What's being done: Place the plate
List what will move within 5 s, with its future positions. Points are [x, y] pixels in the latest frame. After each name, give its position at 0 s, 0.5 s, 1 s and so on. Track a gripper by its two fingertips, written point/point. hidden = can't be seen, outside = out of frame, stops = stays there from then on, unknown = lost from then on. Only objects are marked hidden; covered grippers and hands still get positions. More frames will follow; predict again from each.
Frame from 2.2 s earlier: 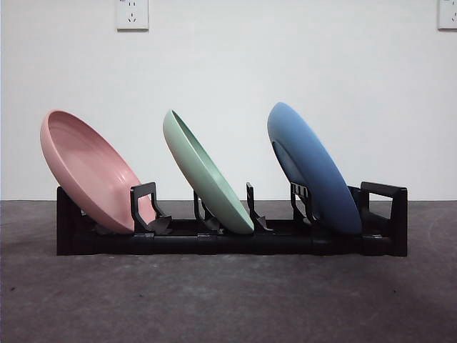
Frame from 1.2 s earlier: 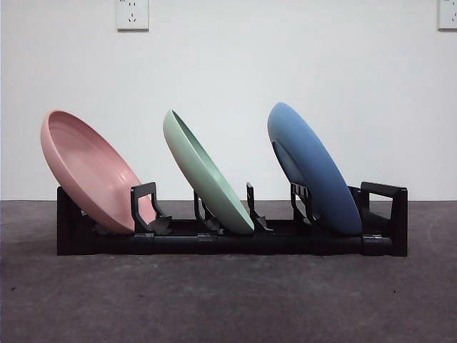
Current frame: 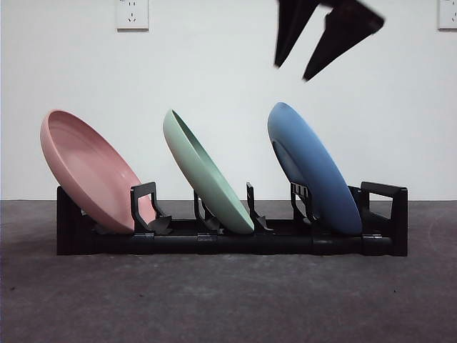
blue plate: [314, 169] [313, 167] [295, 103] [282, 19] [302, 65] [320, 144] [239, 267] [224, 292] stops
left gripper: outside outside outside outside outside outside outside outside outside [23, 96]/[66, 87] [45, 127]/[83, 123]
right gripper: [277, 67]/[306, 80] [269, 115]/[284, 115] outside outside outside [343, 167]/[348, 150] [235, 311]/[245, 294] [181, 309]/[214, 282] outside outside outside

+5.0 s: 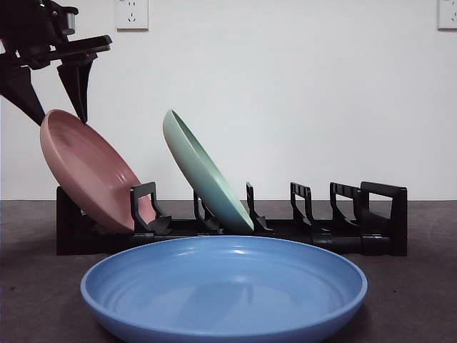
pink plate: [98, 172] [88, 133] [66, 65] [49, 13] [50, 80] [67, 204] [131, 237] [203, 266] [217, 277] [220, 279] [220, 279]
left gripper: [44, 126]/[85, 123] [38, 97]/[49, 96] outside outside outside outside outside [86, 249]/[100, 243] [72, 207]/[101, 197] [13, 115]/[71, 94] outside

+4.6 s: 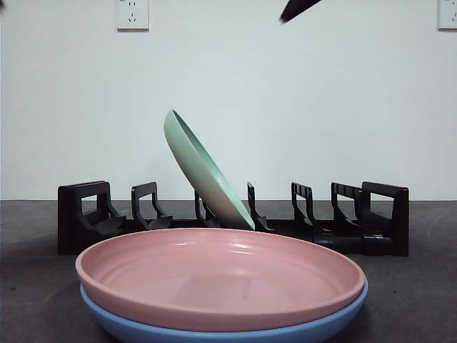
green plate: [207, 173] [207, 173] [208, 172] [212, 128] [225, 69] [254, 103] [264, 170] [232, 227] [221, 262] [224, 266] [224, 266]
right gripper: [257, 0]/[282, 21] [187, 74]/[223, 89] [152, 126]/[183, 131] [171, 83]/[182, 79] [192, 22]/[201, 16] [234, 90]/[243, 78] [253, 183]/[260, 168] [228, 257]/[235, 240] [170, 244]/[202, 231] [166, 117]/[224, 115] [335, 16]/[368, 24]

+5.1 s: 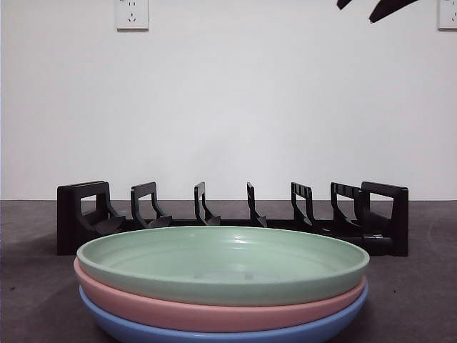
right gripper: [340, 9]/[372, 22] [359, 14]/[364, 18] [359, 12]/[363, 17] [359, 12]/[363, 17] [359, 12]/[363, 17] [363, 8]/[368, 13] outside outside outside outside outside

